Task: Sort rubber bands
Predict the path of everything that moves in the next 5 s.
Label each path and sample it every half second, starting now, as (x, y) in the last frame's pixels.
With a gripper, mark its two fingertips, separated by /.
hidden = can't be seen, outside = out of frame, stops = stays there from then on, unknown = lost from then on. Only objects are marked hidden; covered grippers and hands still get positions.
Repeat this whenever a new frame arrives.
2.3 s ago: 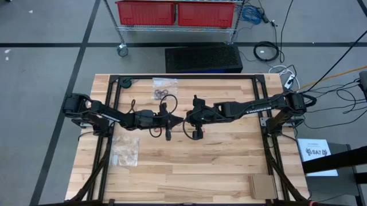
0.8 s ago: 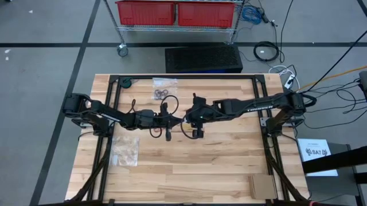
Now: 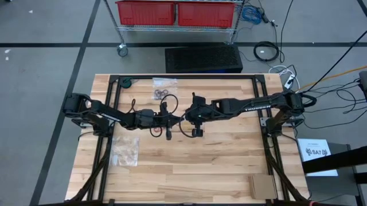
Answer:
robot's left gripper: (184, 120)/(184, 120) (184, 119)/(184, 119) (184, 119)/(184, 119) (185, 117)/(185, 122) (189, 120)/(190, 126) (190, 120)/(190, 122) (190, 120)/(190, 120) stops
robot's right gripper: (187, 118)/(187, 118) (192, 119)/(192, 119) (199, 120)/(199, 120) (197, 121)/(197, 121) (196, 121)/(196, 121) (195, 122)/(195, 121) (197, 122)/(197, 122) (203, 125)/(203, 124) (209, 125)/(209, 125) (212, 125)/(212, 125) (213, 125)/(213, 125)

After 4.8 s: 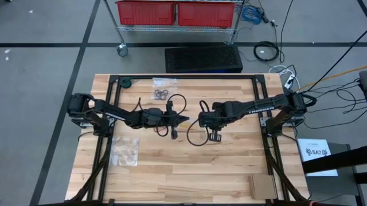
clear bag with yellow rubber bands: (192, 122) (192, 122) (191, 121) (190, 118) (188, 113) (189, 111) (192, 108) stops
empty clear zip bag: (124, 151) (124, 151) (124, 151) (124, 151) (124, 151) (124, 151) (124, 151) (124, 151) (125, 152) (150, 153) (166, 154)
robot's left gripper: (189, 118)/(189, 118) (189, 118)/(189, 118) (189, 119)/(189, 119) (185, 112)/(185, 112) (181, 99)/(182, 102) (177, 96)/(178, 99) (164, 115)/(164, 115) (142, 138)/(142, 138) (124, 158)/(124, 158) (155, 165)/(155, 166) (167, 145)/(167, 145)
robot's right gripper: (212, 125)/(212, 125) (214, 125)/(214, 124) (212, 125)/(214, 119) (209, 121)/(210, 114) (200, 114)/(201, 108) (192, 111)/(192, 110) (196, 101)/(196, 101) (197, 96)/(197, 96) (194, 124)/(194, 124) (200, 157)/(200, 157) (187, 176)/(187, 176)

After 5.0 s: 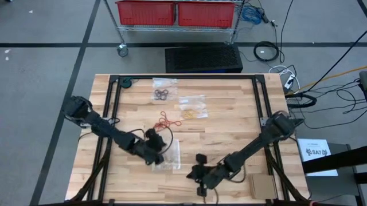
empty clear zip bag: (166, 154) (167, 156) (169, 158) (171, 160) (172, 159) (171, 158) (171, 157) (171, 157) (171, 157) (171, 157) (177, 158)
robot's left gripper: (167, 145)/(167, 145) (165, 143)/(165, 143) (161, 154)/(161, 154) (157, 162)/(157, 163) (158, 167)/(158, 167) (159, 176)/(159, 176) (144, 163)/(144, 163) (154, 168)/(154, 168) (153, 173)/(153, 173) (144, 170)/(144, 170) (145, 167)/(145, 167)
robot's right gripper: (187, 176)/(187, 176) (176, 172)/(176, 172) (190, 162)/(190, 162) (203, 162)/(203, 162) (188, 160)/(188, 160) (199, 133)/(199, 133) (199, 144)/(199, 144) (181, 162)/(181, 162) (167, 176)/(169, 170) (160, 172)/(161, 167) (165, 164)/(165, 163)

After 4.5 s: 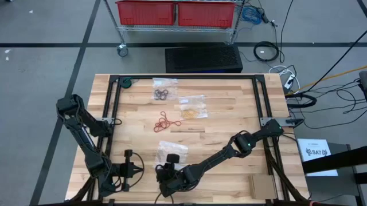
empty clear zip bag: (171, 157) (177, 158) (182, 158) (187, 163) (187, 167) (186, 167) (188, 161) (191, 154) (194, 146) (195, 134) (196, 128)
robot's left gripper: (144, 170)/(144, 170) (145, 167)/(145, 167) (151, 158)/(151, 158) (163, 158)/(163, 160) (171, 162)/(170, 170) (174, 166)/(174, 169) (174, 164)/(174, 164) (182, 150)/(182, 150) (188, 143)/(188, 143) (190, 134)/(190, 134) (190, 125)/(190, 125)
robot's right gripper: (160, 172)/(161, 167) (165, 164)/(165, 163) (175, 160)/(175, 160) (183, 164)/(183, 164) (184, 166)/(184, 166) (182, 166)/(182, 166) (184, 162)/(184, 162) (194, 144)/(194, 144) (200, 146)/(200, 146) (192, 133)/(193, 130) (190, 128)/(191, 124)

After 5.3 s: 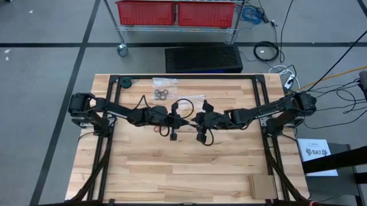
robot's right gripper: (190, 124)/(191, 120) (190, 124)/(191, 121) (191, 124)/(191, 123) (198, 127)/(198, 126) (207, 130)/(207, 130) (210, 132)/(210, 132) (214, 132)/(215, 132) (215, 133)/(216, 131) (203, 127)/(203, 125) (199, 123)/(199, 123) (200, 124)/(200, 124)

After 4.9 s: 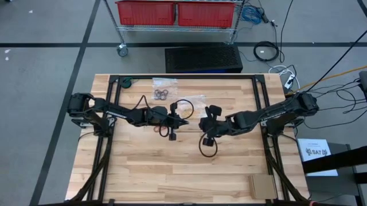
empty clear zip bag: (197, 126) (197, 126) (197, 126) (196, 126) (196, 127) (196, 127) (196, 128) (196, 129) (196, 130) (196, 132) (196, 133)
robot's right gripper: (199, 124)/(199, 124) (200, 126)/(200, 126) (201, 120)/(201, 120) (198, 118)/(198, 118) (198, 124)/(198, 124) (199, 129)/(199, 129) (195, 126)/(195, 126) (196, 132)/(196, 132) (191, 131)/(192, 127) (188, 133)/(191, 127) (189, 132)/(189, 132)

